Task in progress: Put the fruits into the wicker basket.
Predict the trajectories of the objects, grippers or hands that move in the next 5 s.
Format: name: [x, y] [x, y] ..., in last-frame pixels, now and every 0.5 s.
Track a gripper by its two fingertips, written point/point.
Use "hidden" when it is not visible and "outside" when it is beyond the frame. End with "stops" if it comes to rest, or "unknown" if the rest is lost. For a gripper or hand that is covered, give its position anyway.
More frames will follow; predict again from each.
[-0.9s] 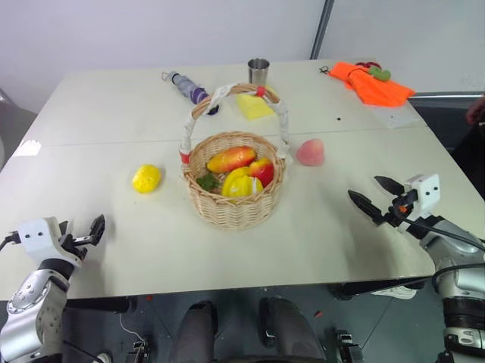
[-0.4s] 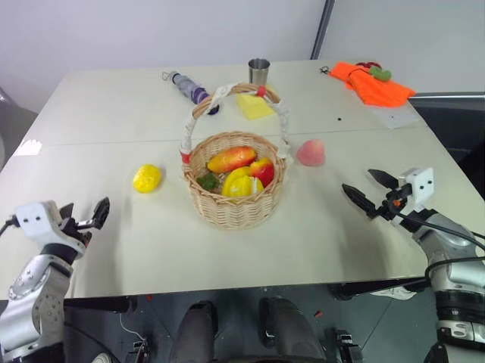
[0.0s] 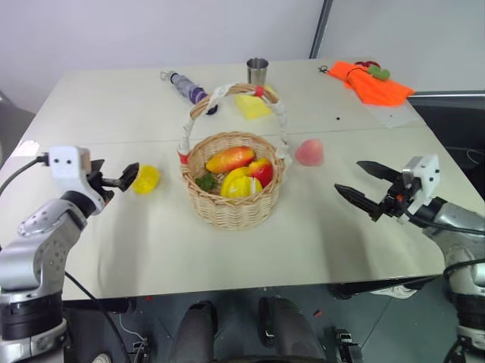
yellow lemon: [147, 178] [147, 178] [141, 175] [215, 158] [214, 173] [208, 178] stops
pink peach: [310, 153] [310, 153] [310, 153] [310, 153] [310, 153] [323, 152] [339, 150] [332, 159] [259, 170] [248, 175] [253, 175]
left gripper: [105, 160]/[138, 163] [132, 171]/[160, 175] [126, 171]/[151, 176] [203, 149]/[226, 165] [235, 160]/[259, 190] [228, 163]/[252, 196] [215, 161]/[238, 195] [199, 161]/[222, 195] [177, 166]/[199, 196] [170, 165]/[194, 193] [177, 167]/[201, 195]
right gripper: [334, 185]/[356, 162] [283, 202]/[294, 156] [277, 202]/[288, 155] [286, 189]/[299, 145] [304, 165]/[327, 141] [318, 155]/[341, 138] [331, 148]/[350, 136] [320, 157]/[337, 141] [244, 169]/[263, 141] [268, 174]/[287, 143] [275, 147]/[287, 138]

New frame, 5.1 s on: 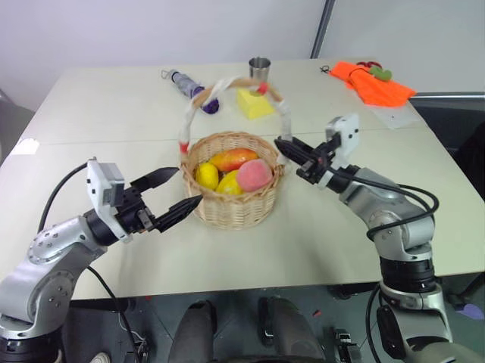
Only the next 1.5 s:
yellow lemon: [207, 176] [255, 158] [303, 139] [322, 132]
pink peach: [254, 175] [303, 160] [352, 144] [371, 138]
wicker basket: [235, 159] [288, 141] [340, 124] [361, 116]
left gripper: [179, 168]/[202, 196] [170, 172]/[194, 195] [161, 176]/[186, 194] [149, 184]/[175, 197]
right gripper: [274, 141]/[285, 136] [322, 147]/[340, 140] [369, 153]/[395, 144] [358, 178]/[382, 161]

